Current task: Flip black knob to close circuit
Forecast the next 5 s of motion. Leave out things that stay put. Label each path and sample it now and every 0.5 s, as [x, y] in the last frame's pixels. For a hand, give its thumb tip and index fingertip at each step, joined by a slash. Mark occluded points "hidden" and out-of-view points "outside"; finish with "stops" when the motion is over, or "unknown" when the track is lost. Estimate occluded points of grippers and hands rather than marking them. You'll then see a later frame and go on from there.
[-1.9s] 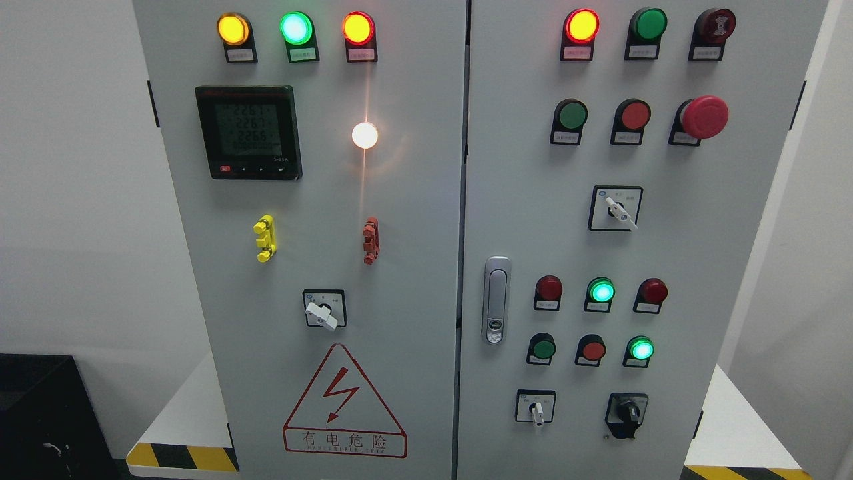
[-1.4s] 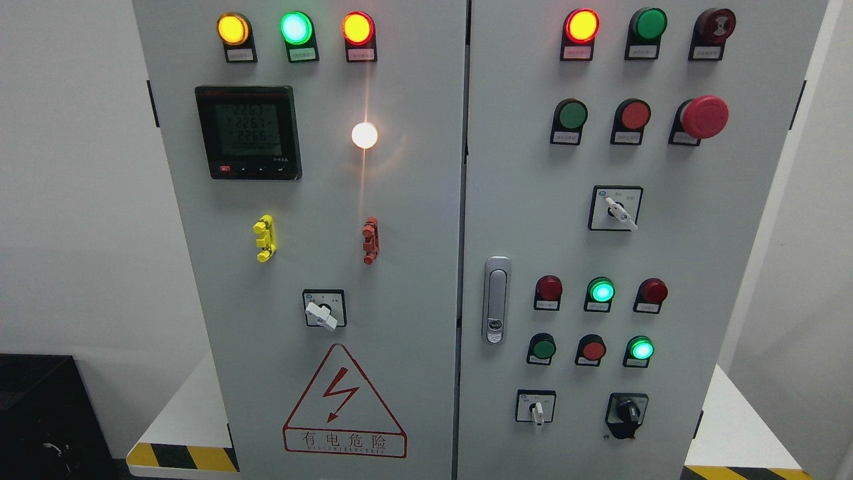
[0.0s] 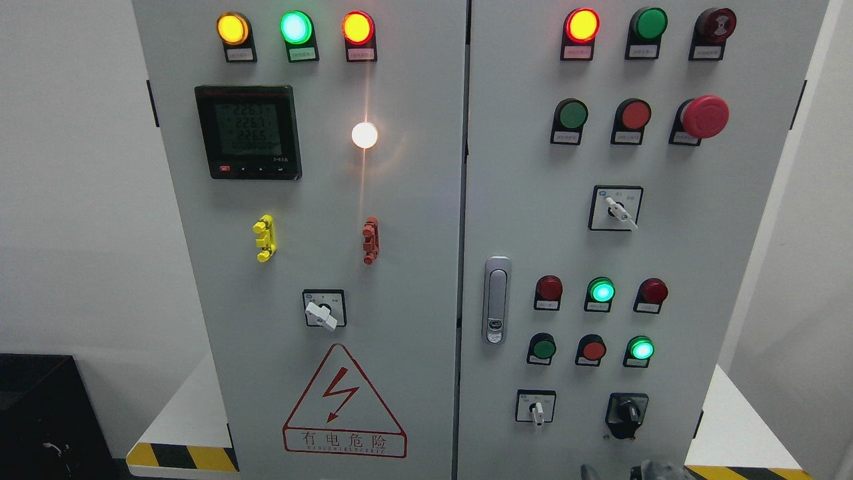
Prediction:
robot hand: [584, 465]/[636, 469] [585, 456]/[637, 459] [588, 446]/[640, 449] [594, 438]/[646, 442] [598, 431]/[652, 435] [604, 425]/[657, 429] [609, 425]/[661, 429] [612, 426]/[664, 429] [614, 427]/[667, 429] [614, 427]/[669, 428] [619, 428]/[675, 429]

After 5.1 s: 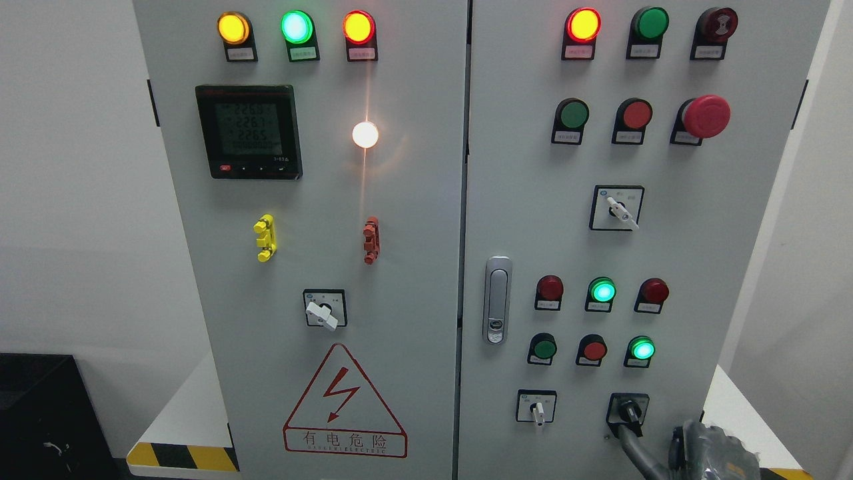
robot hand: [621, 428]/[677, 429] [629, 429]/[684, 429] [630, 430]/[684, 429] [631, 430]/[685, 428] [628, 430]/[681, 429] [618, 429]/[672, 431] [607, 433]/[661, 435] [604, 443]/[656, 445] [618, 452]/[649, 457] [636, 459]/[657, 471] [639, 463]/[665, 462]

